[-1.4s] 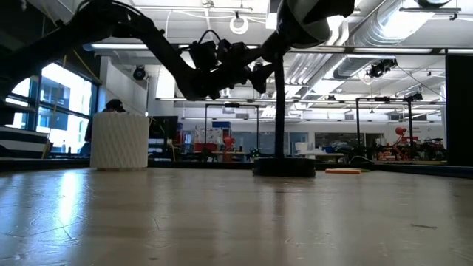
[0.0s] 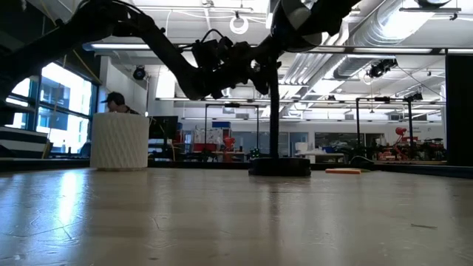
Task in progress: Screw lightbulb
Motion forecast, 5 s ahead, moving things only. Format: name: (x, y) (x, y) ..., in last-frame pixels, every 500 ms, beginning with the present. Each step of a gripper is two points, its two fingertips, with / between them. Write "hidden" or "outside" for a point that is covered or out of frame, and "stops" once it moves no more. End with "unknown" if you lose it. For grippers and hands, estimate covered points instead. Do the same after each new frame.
robot's left gripper: (281, 61)/(268, 46) (272, 81)/(260, 66) (266, 66)/(257, 53) (275, 62)/(266, 50) (278, 59)/(266, 46) (280, 57)/(269, 44) (283, 55)/(271, 41) (285, 44)/(272, 32) (285, 42)/(271, 30) (276, 50)/(261, 37) (278, 47)/(261, 33)
robot's right gripper: (296, 34)/(301, 24) (296, 35)/(302, 25) (295, 33)/(300, 23) (295, 33)/(301, 23) (305, 21)/(312, 15) (298, 26)/(306, 20) (298, 36)/(302, 27) (291, 27)/(300, 31) (284, 21)/(295, 37) (285, 23)/(295, 36) (286, 23)/(295, 29)

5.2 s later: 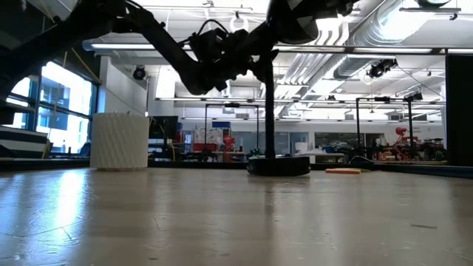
black gooseneck desk lamp: (280, 84) (275, 88) (269, 92) (264, 96) (267, 93) (274, 81) (277, 78) (275, 85) (271, 87) stops
white lightbulb: (297, 13) (306, 13) (315, 13) (324, 13) (323, 12) (320, 10) (314, 12) (307, 17) (306, 28) (305, 27) (301, 21)
robot's left gripper: (278, 48)/(261, 35) (274, 60)/(260, 44) (265, 76)/(254, 60) (262, 69)/(256, 54) (268, 65)/(260, 51) (276, 50)/(265, 35) (286, 34)/(272, 18) (283, 62)/(270, 44) (275, 82)/(264, 63) (262, 89)/(252, 71) (250, 97)/(245, 81)
robot's right gripper: (289, 17)/(297, 20) (303, 4)/(313, 5) (309, 10)/(319, 11) (322, 10)/(332, 12) (322, 11)/(332, 13) (320, 7)/(330, 11) outside (309, 17)/(318, 19) (303, 33)/(312, 34) (302, 30)/(311, 32) (302, 28)/(312, 29)

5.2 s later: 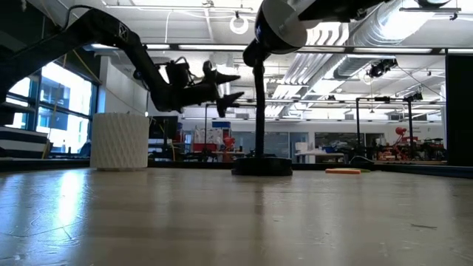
black gooseneck desk lamp: (268, 87) (272, 88) (275, 89) (273, 91) (270, 92) (274, 92) stops
white lightbulb: (299, 17) (296, 23) (295, 29) (293, 31) (290, 33) (291, 27) (290, 29) stops
robot's left gripper: (245, 92)/(242, 78) (253, 67)/(244, 53) (255, 41)/(244, 29) (261, 55)/(258, 46) (253, 65)/(253, 58) (256, 74)/(256, 69) (251, 66)/(250, 60) (262, 74)/(259, 68) (267, 62)/(263, 56) (270, 59)/(265, 52) (273, 55)/(267, 47)
robot's right gripper: (299, 18)/(309, 21) (288, 33)/(297, 36) (286, 42)/(295, 42) (287, 42)/(296, 43) (287, 36)/(298, 37) (287, 31)/(299, 28) (286, 33)/(298, 31) (280, 43)/(291, 37) (285, 47)/(294, 39) (286, 33)/(296, 29) (283, 45)/(291, 37)

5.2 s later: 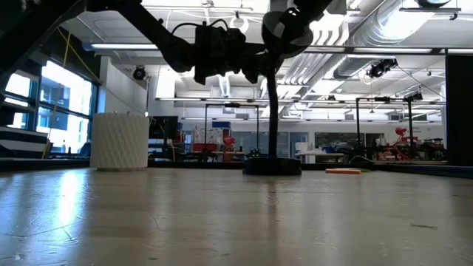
black gooseneck desk lamp: (278, 92) (279, 92) (280, 92) (280, 92) (282, 92) (284, 91) (286, 91) (287, 90) (293, 89) (299, 88) (302, 87)
white lightbulb: (289, 31) (289, 33) (291, 32) (291, 32) (292, 32) (294, 31) (296, 31) (297, 30) (301, 30) (305, 26) (306, 25)
robot's left gripper: (272, 54)/(266, 46) (275, 48)/(268, 40) (272, 57)/(266, 50) (251, 74)/(248, 70) (264, 82)/(261, 77) (273, 72)/(269, 66) (275, 71)/(270, 65) (277, 70)/(272, 64) (279, 69)/(274, 63) stops
robot's right gripper: (282, 44)/(290, 35) (282, 47)/(291, 38) (287, 41)/(298, 34) (284, 44)/(294, 39) (282, 47)/(291, 42) (284, 49)/(292, 42) (283, 55)/(294, 49) (281, 44)/(298, 48) (279, 43)/(302, 49) (283, 29)/(306, 35) (281, 26)/(303, 29)

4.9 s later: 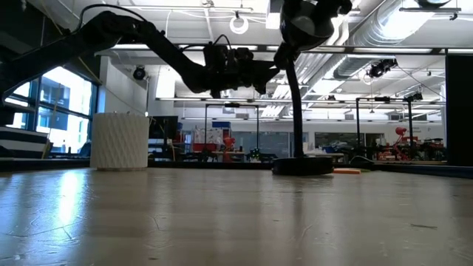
robot's right gripper: (281, 27)/(303, 30) (287, 24)/(311, 27) (285, 20)/(308, 21) (286, 22)/(304, 16) (284, 20)/(292, 10) (295, 13)/(303, 5) (312, 26)/(304, 10) (313, 34)/(304, 17) (315, 30)/(308, 13) (315, 39)/(308, 21) (313, 44)/(307, 29)

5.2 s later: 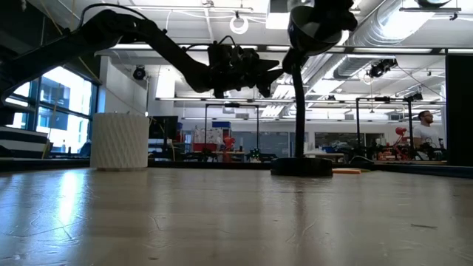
robot's left gripper: (285, 69)/(280, 62) (290, 60)/(284, 54) (291, 56)/(285, 50) (291, 56)/(285, 50) (295, 49)/(288, 44) (295, 44)/(288, 39) (295, 44)/(289, 39) (292, 47)/(287, 41) (285, 55)/(280, 48) (284, 87)/(283, 80) (287, 89)/(289, 84)
robot's right gripper: (312, 45)/(308, 31) (305, 40)/(314, 36) (299, 43)/(316, 48) (300, 33)/(317, 40) (300, 33)/(318, 40) (302, 31)/(321, 39) (301, 20)/(319, 27) (312, 7)/(317, 8) (319, 15)/(318, 9) (330, 24)/(321, 8) (323, 35)/(314, 20)

